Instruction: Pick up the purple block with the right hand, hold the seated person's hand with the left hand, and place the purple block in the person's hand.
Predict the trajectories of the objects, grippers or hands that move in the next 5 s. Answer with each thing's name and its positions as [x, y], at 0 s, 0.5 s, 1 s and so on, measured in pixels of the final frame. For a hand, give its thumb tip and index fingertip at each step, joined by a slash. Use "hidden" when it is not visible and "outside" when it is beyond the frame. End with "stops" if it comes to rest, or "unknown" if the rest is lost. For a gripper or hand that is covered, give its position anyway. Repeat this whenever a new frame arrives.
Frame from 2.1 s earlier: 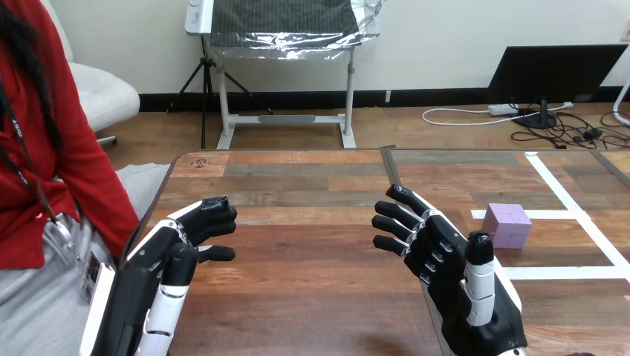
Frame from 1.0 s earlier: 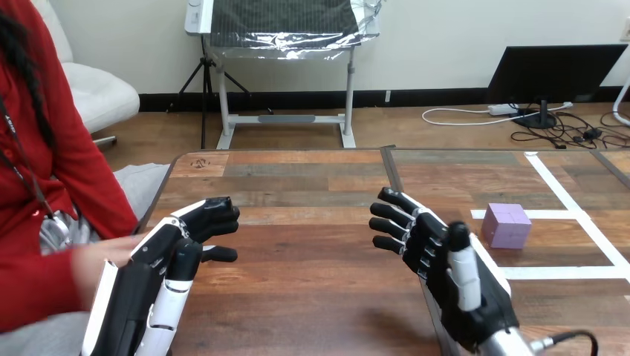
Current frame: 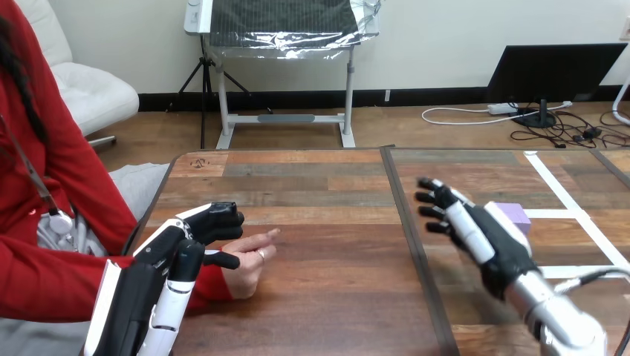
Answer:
purple block: [506, 225] hidden [506, 225] [506, 225] [506, 225] [506, 225] [506, 225] [506, 225] [506, 225] [503, 226] [494, 231]
left robot hand: [191, 245]/[235, 207] [192, 245]/[235, 208] [192, 245]/[235, 209] [191, 244]/[232, 209] [190, 242]/[230, 209] [189, 240]/[229, 210] [192, 239]/[232, 212] [202, 238]/[237, 214] [209, 239]/[240, 216] [210, 239]/[239, 218] [210, 238]/[237, 220]
right robot hand: [439, 192]/[418, 182] [438, 161]/[435, 160] [436, 142]/[452, 140] [434, 126]/[453, 121] [435, 122]/[467, 111] [448, 127]/[486, 111] [456, 136]/[497, 120] [457, 150]/[499, 138] [455, 170]/[495, 163] [453, 184]/[492, 182] [453, 183]/[487, 190]

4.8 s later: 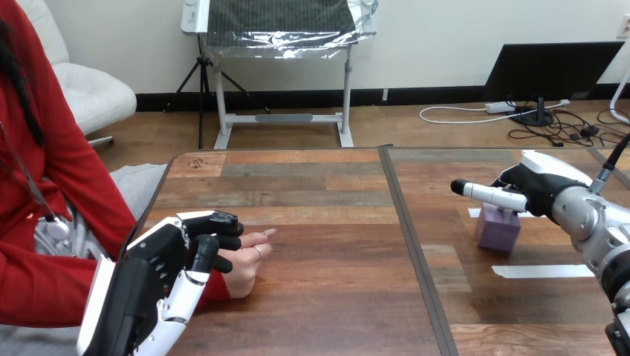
purple block: [498, 228] [489, 235] [485, 240] stops
right robot hand: [453, 186]/[491, 186] [452, 179]/[480, 196] [451, 174]/[475, 202] [450, 171]/[475, 205] [454, 160]/[477, 196] [462, 142]/[482, 181] [469, 127]/[487, 168] [463, 131]/[481, 165] [452, 147]/[484, 174] [449, 160]/[480, 170] [445, 177]/[477, 182]

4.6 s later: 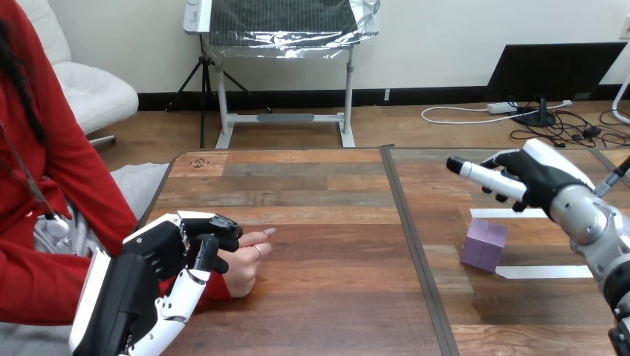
right robot hand: [448, 162]/[479, 169] [445, 181]/[476, 185] [442, 199]/[472, 200] [441, 222]/[471, 211] [442, 237]/[472, 214] [444, 248]/[472, 215] [451, 260]/[472, 216] [461, 271]/[473, 217] stops

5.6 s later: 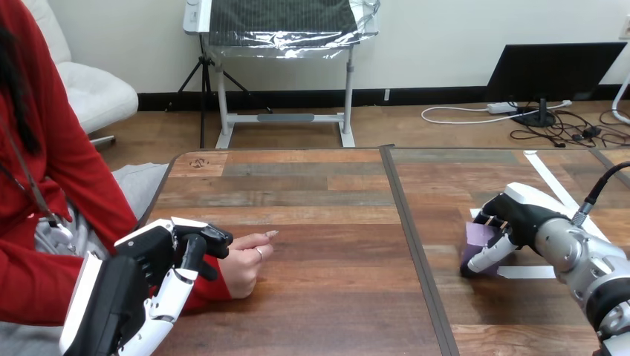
purple block: [481, 249] [480, 253] [479, 252] [472, 249] [464, 242] [460, 235] [459, 229] [458, 223] [457, 218] [459, 214] [461, 213]
left robot hand: [197, 239]/[231, 239] [198, 239]/[232, 239] [214, 246]/[237, 241] [240, 273]/[240, 241] [257, 312]/[232, 233] [251, 300]/[231, 206] [247, 294]/[232, 204] [245, 294]/[233, 208] [237, 309]/[233, 229] [230, 328]/[233, 247] [225, 331]/[229, 250]
right robot hand: [463, 271]/[474, 221] [457, 271]/[472, 225] [455, 270]/[471, 225] [448, 265]/[460, 224] [439, 259]/[449, 220] [435, 251]/[445, 212] [434, 245]/[445, 207] [433, 239]/[444, 201] [432, 233]/[443, 195] [434, 229]/[446, 191] [437, 227]/[449, 190]
person's hand: [278, 232]/[273, 249] [278, 232]/[273, 249] [276, 232]/[272, 249] [276, 232]/[272, 249] [278, 232]/[273, 249] [277, 234]/[272, 250] [279, 238]/[273, 253] [282, 242]/[274, 257] stops

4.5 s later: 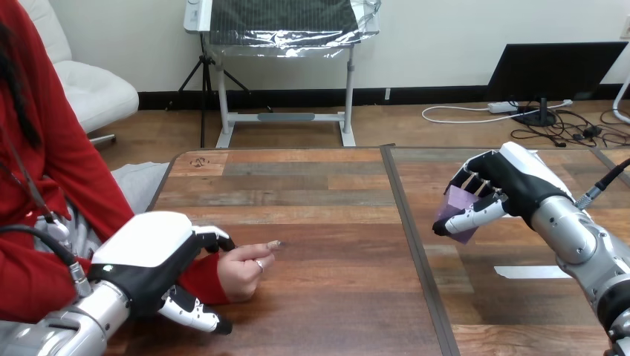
left robot hand: [230, 328]/[233, 247] [225, 331]/[229, 250] [219, 334]/[225, 253] [218, 330]/[231, 254] [217, 326]/[228, 254] [216, 326]/[226, 252] [215, 326]/[223, 251] [212, 326]/[221, 250] [208, 326]/[219, 250] [208, 325]/[216, 249] [207, 322]/[210, 252]
person's hand: [282, 243]/[275, 258] [282, 247]/[275, 261] [282, 251]/[276, 265] [283, 253]/[276, 266] [291, 261]/[281, 272] [301, 263]/[288, 275] [310, 262]/[296, 273] [313, 259]/[299, 271] [312, 255]/[298, 268] [311, 254]/[297, 267] [309, 251]/[295, 266]

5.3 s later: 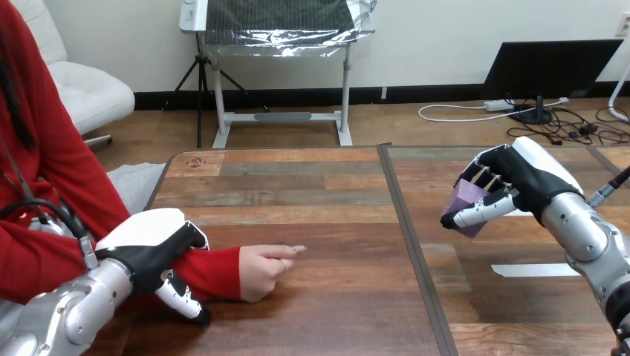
purple block: [466, 208] [466, 208] [466, 208] [465, 208] [464, 208] [463, 208] [457, 208] [447, 212] [442, 215] [435, 214] [427, 210]
left robot hand: [207, 322]/[207, 253] [207, 320]/[205, 254] [208, 318]/[205, 254] [209, 310]/[204, 247] [210, 301]/[204, 241] [211, 293]/[204, 234] [215, 284]/[207, 224] [217, 283]/[207, 224] [222, 280]/[211, 223] [231, 273]/[219, 216] [244, 262]/[231, 205]
right robot hand: [442, 221]/[455, 186] [442, 221]/[455, 186] [442, 220]/[455, 186] [441, 220]/[454, 186] [441, 220]/[453, 185] [439, 220]/[452, 185] [432, 221]/[446, 186] [423, 226]/[436, 189] [418, 228]/[431, 193] [412, 227]/[424, 191] [404, 224]/[416, 185]
person's hand: [305, 248]/[293, 263] [300, 244]/[290, 260] [298, 244]/[289, 260] [298, 238]/[297, 256] [298, 232]/[306, 253] [298, 224]/[316, 249] [300, 214]/[335, 249] [302, 216]/[340, 256] [305, 214]/[343, 256] [314, 205]/[353, 249] [327, 192]/[366, 238]

